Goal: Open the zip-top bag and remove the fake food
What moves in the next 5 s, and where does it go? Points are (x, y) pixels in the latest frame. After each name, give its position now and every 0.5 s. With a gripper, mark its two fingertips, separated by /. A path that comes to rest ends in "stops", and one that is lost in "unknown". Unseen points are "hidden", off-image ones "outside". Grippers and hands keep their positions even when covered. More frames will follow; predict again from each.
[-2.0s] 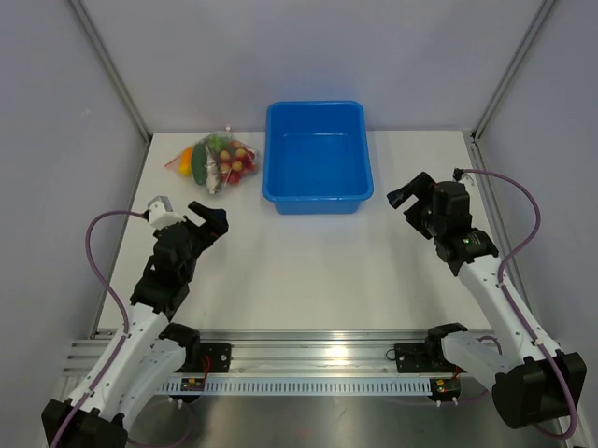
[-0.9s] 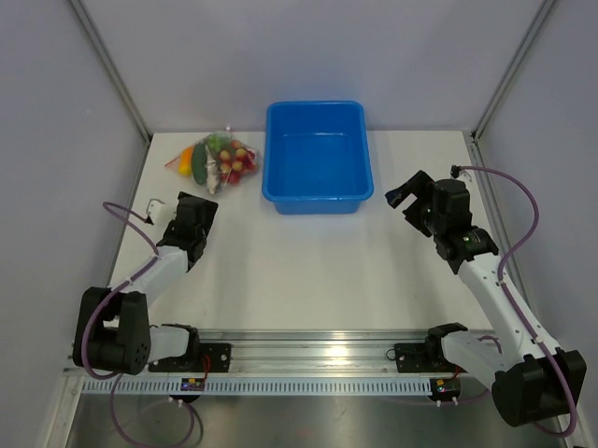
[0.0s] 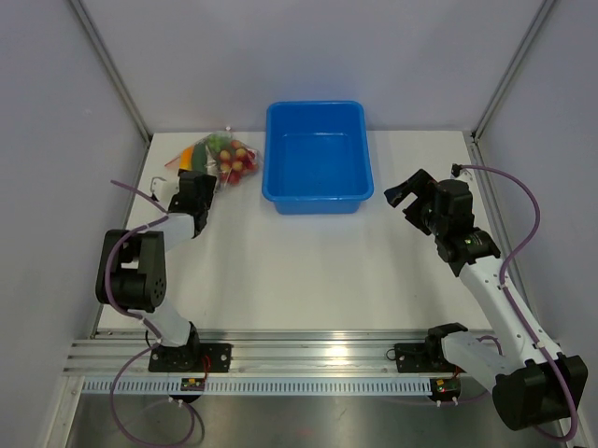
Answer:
clear zip-top bag of fake food: (217, 161) (217, 161) (216, 161) (215, 170) (212, 189) (214, 209) (221, 217) (223, 222) stops
robot's left gripper: (202, 203)/(208, 178) (206, 196)/(209, 182) (207, 188)/(207, 188) (206, 196)/(206, 196) (203, 215)/(203, 215) (212, 242)/(212, 242) (230, 249)/(231, 247) (238, 239)/(254, 219) (220, 223)/(242, 201) (186, 234)/(204, 206) (177, 246)/(190, 216)
robot's right gripper: (387, 192)/(409, 210) (387, 192)/(409, 210) (386, 192)/(407, 210) (385, 192)/(407, 210) (383, 193)/(405, 210) (382, 193)/(404, 210) (381, 193)/(402, 210) (380, 194)/(401, 211) (356, 204)/(380, 214) (290, 241)/(317, 239) (244, 248)/(272, 241)

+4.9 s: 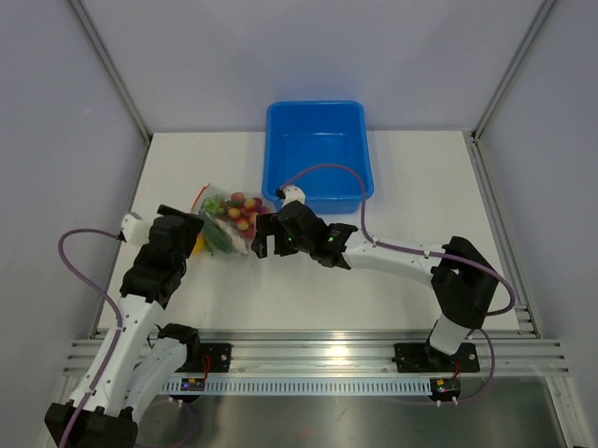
clear zip-top bag of fake food: (225, 224) (225, 224) (224, 224) (224, 225) (231, 232) (239, 240) (247, 245) (247, 245) (247, 245) (247, 245) (260, 248)
robot's left gripper: (180, 246)/(193, 216) (176, 253)/(190, 223) (171, 256)/(185, 225) (171, 256)/(185, 225) (171, 255)/(185, 225) (172, 255)/(187, 224) (176, 255)/(191, 226) (181, 256)/(197, 227) stops
robot's right gripper: (254, 246)/(281, 241) (237, 254)/(261, 247) (230, 251)/(251, 243) (239, 251)/(242, 250) (257, 250)/(257, 250) (291, 233)/(291, 233) (294, 224)/(314, 225) (280, 243)/(303, 238) (263, 270)/(291, 268) (257, 269)/(276, 270) (286, 264)/(286, 264)

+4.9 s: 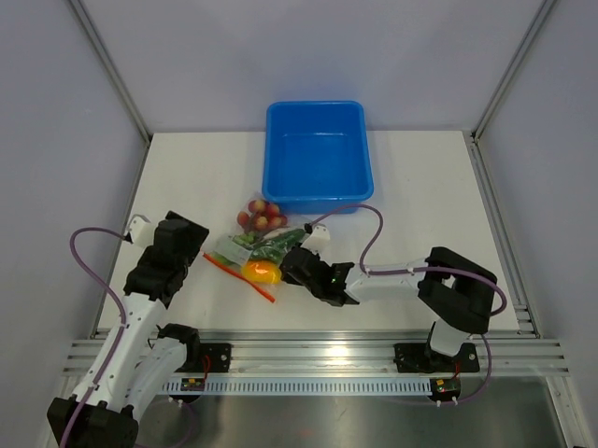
clear zip-top bag of fake food: (258, 247) (277, 249) (288, 250) (288, 250) (288, 250) (288, 250) (288, 250) (293, 246) (305, 242) (313, 243) (302, 272)
robot's left gripper: (182, 255)/(199, 227) (186, 252)/(202, 224) (188, 252)/(205, 224) (187, 253)/(205, 225) (186, 253)/(205, 225) (186, 253)/(204, 226) (186, 253)/(204, 226) (189, 244)/(209, 219) (206, 229)/(227, 216) (228, 213)/(247, 214) (246, 218)/(260, 230)
robot's right gripper: (282, 265)/(282, 265) (312, 252)/(336, 259) (293, 264)/(322, 262) (259, 299)/(277, 278) (274, 303)/(281, 284) (279, 294)/(282, 281) (278, 287)/(278, 287) (278, 279)/(278, 279) (302, 253)/(302, 253) (319, 242)/(319, 242) (310, 214)/(310, 214)

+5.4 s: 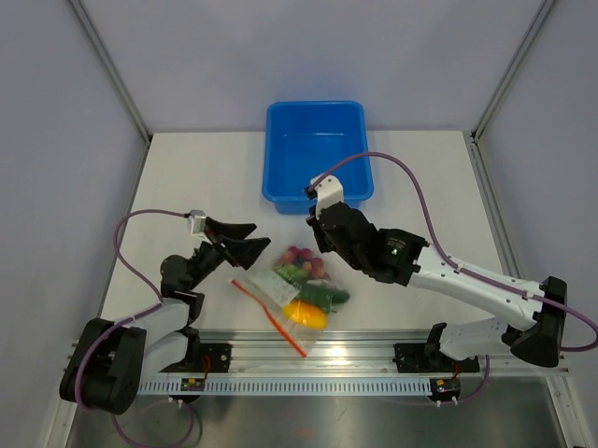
clear zip-top bag of fake food: (293, 295) (283, 311) (283, 312) (283, 312) (283, 312) (284, 311) (283, 309) (285, 303) (292, 295) (297, 280) (307, 272)
robot's left gripper: (256, 224)/(269, 237) (233, 206)/(249, 212) (199, 219)/(215, 199) (184, 244)/(200, 218) (180, 248)/(197, 222) (179, 250)/(195, 223) (179, 250)/(195, 223) (179, 250)/(196, 223) (181, 249)/(198, 222) (196, 231)/(215, 216) (215, 215)/(234, 216)
robot's right gripper: (315, 224)/(315, 224) (291, 262)/(303, 250) (256, 322)/(263, 308) (244, 355)/(251, 338) (252, 359)/(261, 340) (261, 349)/(270, 333) (268, 335)/(269, 334) (270, 326)/(270, 326) (284, 309)/(284, 309) (297, 274)/(297, 274) (313, 253)/(313, 253)

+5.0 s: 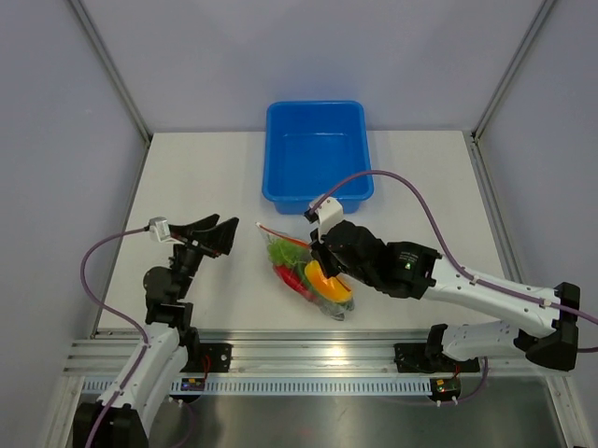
clear zip-top bag of fake food: (307, 272) (310, 259) (306, 263) (306, 268) (309, 269) (308, 271) (309, 273) (310, 276) (310, 279) (311, 283) (313, 290)
robot's left gripper: (217, 214)/(235, 217) (242, 221)/(255, 231) (256, 225)/(266, 239) (261, 224)/(271, 245) (262, 226)/(270, 242) (261, 224)/(272, 242) (260, 223)/(270, 238) (264, 226)/(273, 237) (267, 227)/(271, 234) (259, 223)/(273, 240) (268, 227)/(278, 250)
robot's right gripper: (313, 252)/(313, 252) (314, 241)/(314, 241) (308, 245)/(308, 245) (307, 251)/(307, 251) (311, 253)/(311, 253) (309, 254)/(309, 254) (309, 257)/(309, 257) (308, 258)/(308, 258) (307, 260)/(307, 260) (305, 265)/(305, 265) (307, 271)/(307, 271)

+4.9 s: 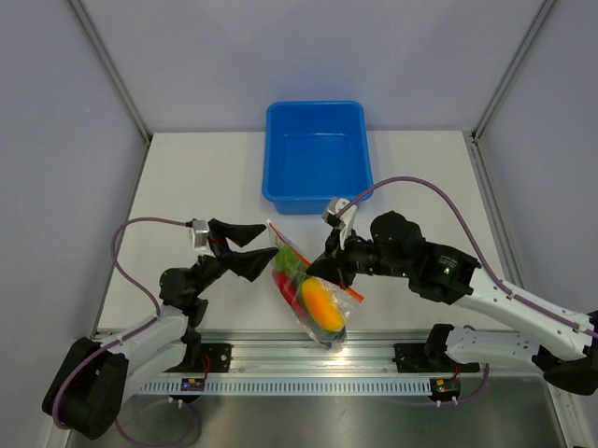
clear zip-top bag of fake food: (311, 288) (317, 294) (322, 299) (317, 295) (309, 284) (299, 262) (301, 265) (304, 267) (309, 270) (312, 273) (314, 275)
robot's left gripper: (265, 225)/(277, 247) (269, 228)/(276, 254) (274, 229)/(278, 255) (280, 240)/(280, 257) (275, 247)/(276, 249) (271, 238)/(271, 238) (279, 234)/(279, 234) (288, 233)/(288, 233) (297, 238)/(297, 238) (302, 241)/(302, 241) (302, 242)/(302, 243)
robot's right gripper: (307, 269)/(307, 269) (313, 275)/(313, 275) (317, 281)/(317, 281) (313, 279)/(313, 279) (314, 272)/(314, 272) (307, 261)/(311, 255) (278, 239)/(296, 217) (292, 242)/(310, 219) (291, 236)/(302, 223) (296, 228)/(296, 228) (308, 233)/(308, 232)

